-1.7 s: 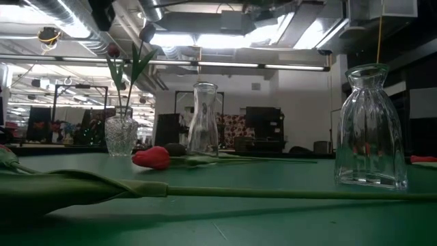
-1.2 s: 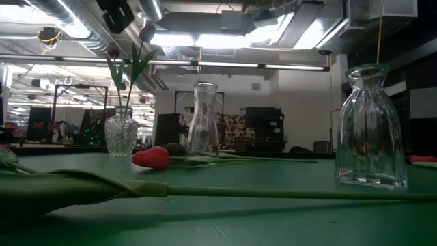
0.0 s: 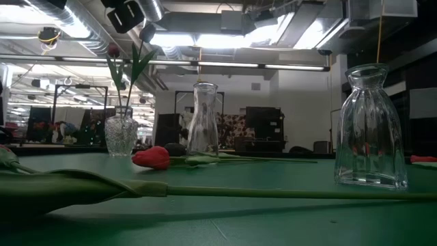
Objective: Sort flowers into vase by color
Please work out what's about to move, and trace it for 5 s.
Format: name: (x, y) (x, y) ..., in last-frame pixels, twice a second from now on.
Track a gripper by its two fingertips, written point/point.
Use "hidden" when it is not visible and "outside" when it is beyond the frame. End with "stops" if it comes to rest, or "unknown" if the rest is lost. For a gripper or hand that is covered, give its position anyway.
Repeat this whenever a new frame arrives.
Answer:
red tulip: hidden hidden hidden hidden hidden hidden hidden hidden (121, 7) (111, 14) (97, 10)
robot's left gripper: outside outside outside outside outside outside outside (145, 24)/(145, 23) (125, 42)/(125, 42) (114, 46)/(114, 45) (108, 39)/(108, 38)

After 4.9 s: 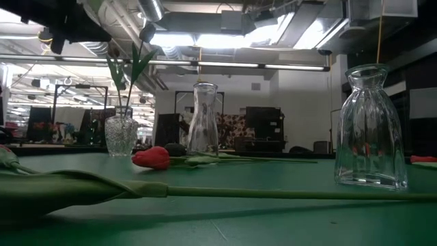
red tulip: (97, 11) (96, 7) (96, 3) (87, 13) (87, 22) (96, 31) (110, 44) (117, 56) (121, 62) (119, 67) (115, 71)
robot's left gripper: (110, 39)/(110, 38) (108, 21)/(108, 20) (101, 14)/(101, 14) (98, 41)/(99, 40) (104, 51)/(104, 51) (112, 58)/(113, 58) (117, 68)/(118, 68) (120, 78)/(120, 78) (122, 85)/(124, 85) (112, 94)/(120, 93) (114, 97)/(121, 95)

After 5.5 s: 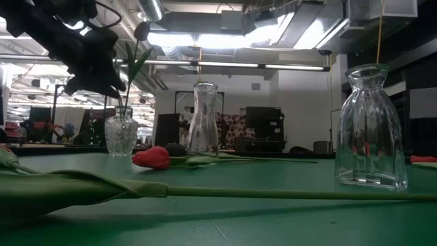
dark purple tulip: (222, 155) (222, 155) (222, 155) (222, 155) (222, 155) (222, 155) (222, 155) (222, 155) (222, 155) (225, 151) (220, 127)
robot's left gripper: (117, 93)/(122, 88) (123, 80)/(126, 72) (134, 48)/(134, 36) (136, 33)/(135, 20) (136, 30)/(135, 17) (131, 15)/(128, 1) stops
robot's right gripper: outside (260, 17)/(255, 23) (265, 50)/(263, 56) (246, 80)/(247, 85) (223, 98)/(226, 102) (213, 118)/(217, 121) (213, 140)/(218, 141) (219, 154)/(225, 153) (223, 157)/(226, 156) (225, 155)/(225, 155) (214, 130)/(214, 130)

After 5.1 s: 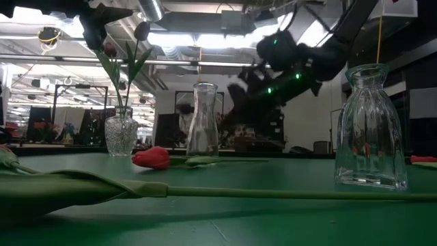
dark purple tulip: (219, 122) (219, 37) (236, 3) (211, 1) (210, 3) (193, 5) (193, 12) (192, 21) (189, 44) (187, 55) (187, 55)
robot's left gripper: (131, 16)/(128, 2) (131, 16)/(128, 2) (131, 17)/(128, 3) (131, 17)/(128, 3) (131, 17)/(128, 4) (131, 20)/(128, 6) (130, 24)/(127, 11) stops
robot's right gripper: (213, 118)/(213, 118) (211, 39)/(211, 39) outside outside outside outside (186, 12)/(186, 13) (184, 14)/(184, 17) (179, 17)/(181, 26) (213, 32)/(217, 39) (288, 110)/(300, 115)

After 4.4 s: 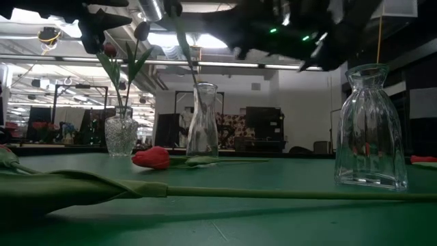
dark purple tulip: hidden hidden hidden hidden hidden hidden hidden hidden (326, 114) (281, 46) (264, 21)
robot's left gripper: (130, 24)/(127, 11) (130, 25)/(127, 11) (129, 26)/(127, 12) (129, 26)/(127, 13) (129, 26)/(127, 13) (129, 27)/(126, 14) (129, 27)/(126, 14) (129, 27)/(126, 14) (129, 28)/(126, 15) (129, 31)/(127, 19) (129, 32)/(127, 20)
robot's right gripper: (201, 24)/(203, 32) (277, 99)/(287, 104) (309, 138)/(323, 141) (321, 156)/(336, 159) (325, 150)/(341, 153) (337, 151)/(354, 153) (340, 163)/(352, 165) (343, 163)/(344, 163) (304, 127)/(305, 127) (277, 60)/(277, 60) (254, 50)/(254, 50)

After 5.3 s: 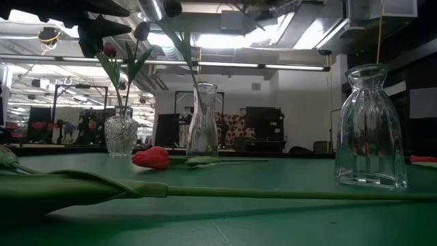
dark purple tulip: (249, 8) (227, 1) (216, 2) (205, 7) (200, 14) (195, 20) (193, 33) (193, 51) (193, 58) stops
robot's left gripper: (129, 32)/(128, 20) (129, 34)/(127, 22) (130, 35)/(128, 23) (129, 37)/(128, 26) (129, 37)/(128, 26) (129, 37)/(128, 26) (129, 37)/(128, 26) (118, 30)/(112, 15) (112, 18)/outside (114, 39)/(107, 17) (151, 83)/(149, 71)
robot's right gripper: outside outside outside (198, 1)/(198, 1) (188, 22)/(188, 22) (188, 24)/(190, 27) (193, 34)/(196, 41) (217, 30)/(219, 37) (230, 35)/(231, 42) (230, 38)/(231, 45) (225, 54)/(226, 62)

